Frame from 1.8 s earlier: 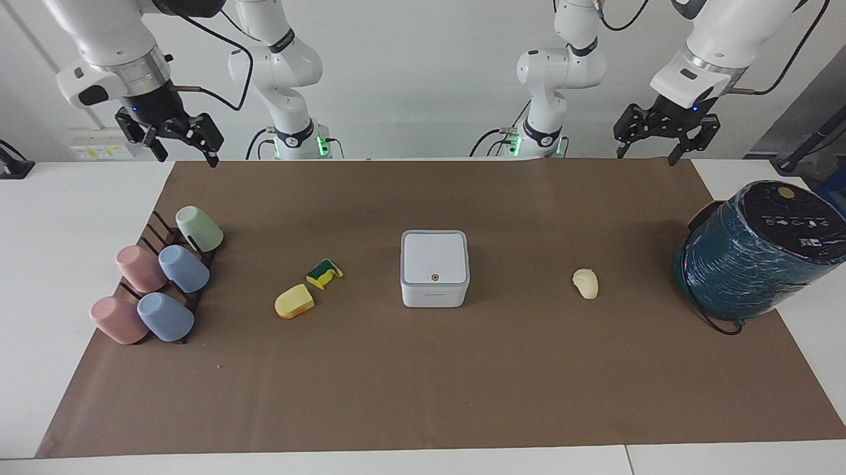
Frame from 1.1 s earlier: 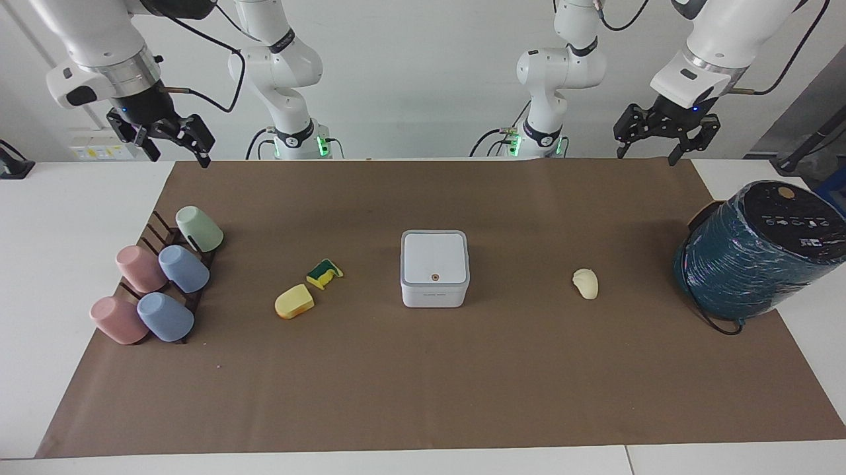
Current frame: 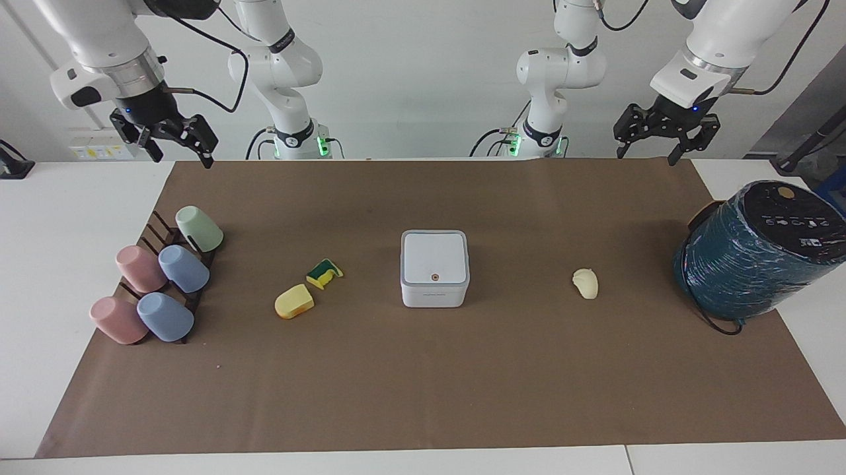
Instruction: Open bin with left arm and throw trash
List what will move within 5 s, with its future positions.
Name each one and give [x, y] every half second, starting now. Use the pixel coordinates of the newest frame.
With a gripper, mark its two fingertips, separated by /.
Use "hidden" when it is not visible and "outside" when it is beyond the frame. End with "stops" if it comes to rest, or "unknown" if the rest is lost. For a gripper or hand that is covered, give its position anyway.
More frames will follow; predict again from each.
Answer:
yellow sponge piece: [293, 301] [293, 301] [293, 301] [293, 301] [293, 301] [293, 301] [293, 301] [290, 302] [274, 297] [254, 287] [248, 258]
robot's left gripper: [623, 155]/[671, 161] [623, 155]/[671, 161] [623, 155]/[671, 161] [623, 155]/[671, 161] [628, 155]/[676, 161] [631, 154]/[679, 159] [635, 154]/[683, 159] [635, 153]/[683, 158] [635, 153]/[684, 158] [578, 169]/[627, 178] [478, 202]/[521, 211]
robot's right gripper: [161, 159]/[208, 164] [173, 175]/[219, 179] [200, 218]/[244, 222] [236, 270]/[275, 277] [265, 299]/[300, 308] [269, 297]/[302, 306] [273, 299]/[304, 308] [287, 304]/[295, 306] [274, 297]/[278, 298] [242, 281]/[247, 282] [232, 240]/[237, 240]

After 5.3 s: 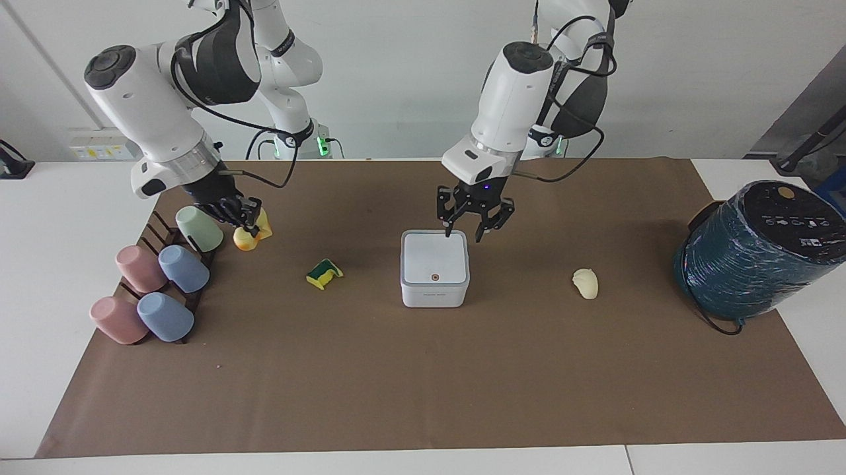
yellow sponge piece: [252, 232] [270, 231] [274, 231] [295, 230] [337, 232] [388, 243] [428, 259] [425, 256] [435, 270] stops
white bin lid: [434, 257] [434, 257] [434, 257] [434, 236] [435, 227] stops
robot's left gripper: [448, 236]/[476, 241] [444, 262]/[444, 262] [435, 274]/[435, 274] [448, 239]/[448, 239] [501, 211]/[501, 211] [563, 250]/[566, 250] [579, 260]/[613, 261] [590, 269]/[631, 271] [589, 286]/[628, 288] [581, 291]/[618, 293] [587, 290]/[598, 290]
robot's right gripper: [251, 233]/[256, 234] [268, 232]/[273, 233] [270, 233]/[275, 233] [290, 232]/[295, 233] [360, 238]/[364, 240] [411, 255]/[414, 257] [426, 259]/[435, 267] [420, 251]/[441, 268] [419, 250]/[442, 266] [353, 255]/[384, 267] [307, 274]/[343, 268]

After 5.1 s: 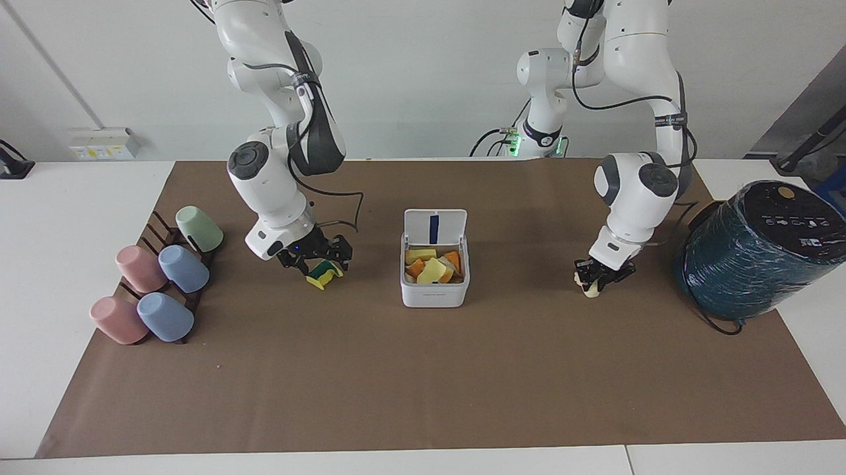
green and yellow sponge: [324, 273] [324, 273] [322, 267] [318, 256] [319, 251] [356, 254] [411, 261] [426, 260] [428, 257] [424, 251] [417, 259]
cream-colored lump: [587, 282] [579, 263] [534, 256] [467, 247] [453, 256] [451, 268] stops
robot's left gripper: [588, 290]/[598, 290] [585, 271]/[588, 271] [528, 257]/[532, 258] [456, 254]/[460, 255] [432, 249]/[460, 255] [463, 226]/[503, 232] [528, 219]/[572, 224] [584, 201]/[631, 206] [617, 182]/[665, 185] stops
robot's right gripper: [305, 276]/[341, 268] [302, 281]/[334, 269] [319, 275]/[324, 273] [310, 255]/[312, 254] [320, 253]/[322, 253] [366, 246]/[368, 246] [415, 264]/[416, 264] [420, 261]/[425, 262] [411, 257]/[432, 261] [410, 256]/[437, 260] [338, 280]/[377, 283]

